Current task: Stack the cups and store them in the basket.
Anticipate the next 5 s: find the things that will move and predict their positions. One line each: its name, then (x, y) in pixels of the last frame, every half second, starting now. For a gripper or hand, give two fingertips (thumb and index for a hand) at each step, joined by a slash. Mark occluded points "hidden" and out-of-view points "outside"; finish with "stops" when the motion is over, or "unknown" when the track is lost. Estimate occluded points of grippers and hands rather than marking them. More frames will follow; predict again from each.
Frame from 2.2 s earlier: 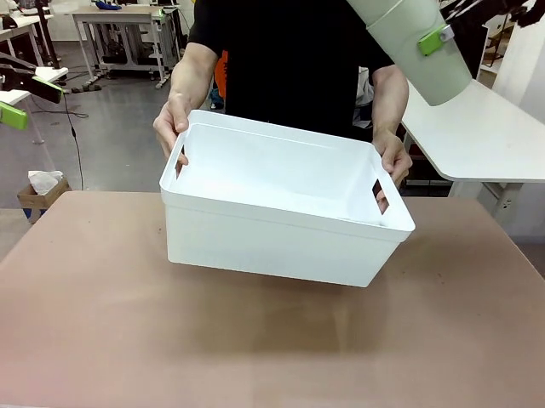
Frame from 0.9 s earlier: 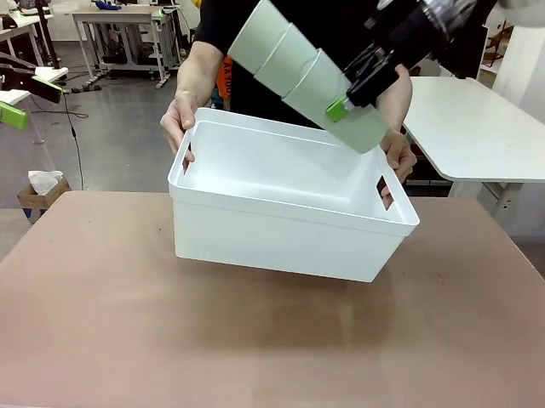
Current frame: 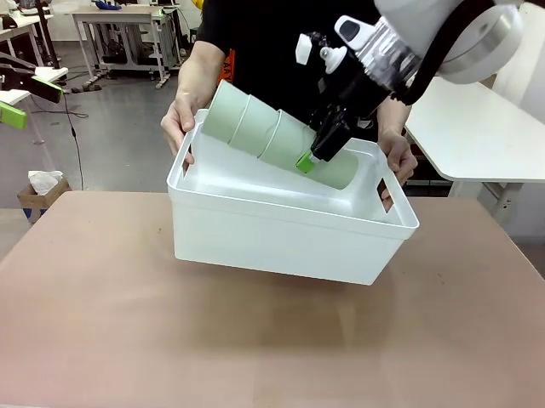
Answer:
light green cup: (308, 152) (307, 178) (306, 192) (305, 198) (313, 203) (330, 210) (330, 209) (334, 197) (335, 188) (334, 180) (337, 167)
light green cup: (275, 137) (275, 169) (275, 186) (274, 193) (282, 197) (299, 203) (299, 202) (300, 194) (301, 188) (301, 179) (306, 167)
light green cup: (248, 124) (247, 161) (248, 180) (247, 188) (255, 193) (272, 198) (272, 197) (272, 191) (272, 187) (272, 178) (280, 166)
white plastic basket: (287, 198) (287, 199) (286, 201) (285, 202) (285, 204) (290, 202) (290, 201) (290, 193) (290, 187) (290, 178) (298, 165)
hand on the left: (188, 127)/(192, 161) (188, 127)/(192, 161) (188, 132)/(191, 165) (187, 136)/(191, 168) (189, 137)/(193, 170) (193, 137)/(198, 168) (193, 135)/(198, 167) (188, 135)/(193, 165) (185, 133)/(192, 163) (188, 124)/(194, 154) (199, 113)/(205, 141)
hand on the right: (393, 168)/(383, 196) (394, 169)/(383, 197) (392, 172)/(381, 199) (390, 173)/(379, 200) (389, 175)/(378, 201) (392, 174)/(381, 201) (393, 173)/(382, 199) (394, 152)/(385, 179) (393, 141)/(386, 169) (391, 134)/(384, 161) (391, 121)/(385, 147)
robot's right gripper: (299, 150)/(298, 170) (298, 172)/(297, 194) (296, 187)/(294, 210) (295, 193)/(292, 218) (298, 183)/(295, 210) (333, 138)/(329, 162) (407, 85)/(409, 99) (492, 75)/(504, 84) (496, 74)/(510, 84) stops

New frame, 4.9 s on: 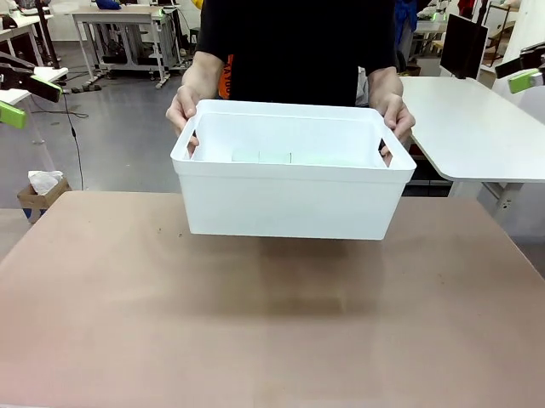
light green cup: (332, 171) (354, 153) (388, 129) (413, 105) (439, 86) (448, 78) (453, 81) (456, 90) (460, 99) stops
light green cup: (301, 170) (328, 154) (370, 132) (405, 108) (439, 90) (451, 81) (456, 84) (460, 93) (464, 102) stops
light green cup: (273, 169) (305, 154) (353, 135) (398, 111) (439, 93) (454, 85) (460, 88) (464, 97) (468, 105) stops
white plastic basket: (291, 168) (326, 150) (365, 131) (404, 107) (439, 87) (454, 79) (460, 83) (465, 92) (469, 102) stops
hand on the left: (191, 115)/(197, 144) (232, 106)/(236, 132) (301, 101)/(312, 122) (370, 86)/(384, 104) (426, 70)/(437, 84) (454, 62)/(462, 75) (467, 67)/(474, 80) (473, 79)/(481, 92) (479, 90)/(488, 103) (458, 108)/(464, 119) (430, 126)/(431, 135)
hand on the right: (390, 125)/(382, 152) (394, 105)/(394, 129) (401, 83)/(402, 103) (417, 64)/(419, 80) (434, 47)/(437, 61) (437, 44)/(441, 54) (439, 50)/(443, 59) (441, 59)/(447, 69) (444, 69)/(451, 79) outside outside

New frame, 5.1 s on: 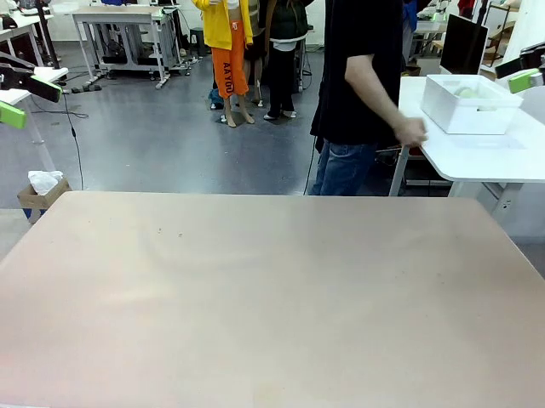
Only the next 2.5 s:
hand on the left: (424, 130)/(425, 139) (387, 139)/(387, 150) (358, 149)/(353, 159) (359, 152)/(355, 163) (362, 152)/(358, 162) (365, 149)/(361, 160)

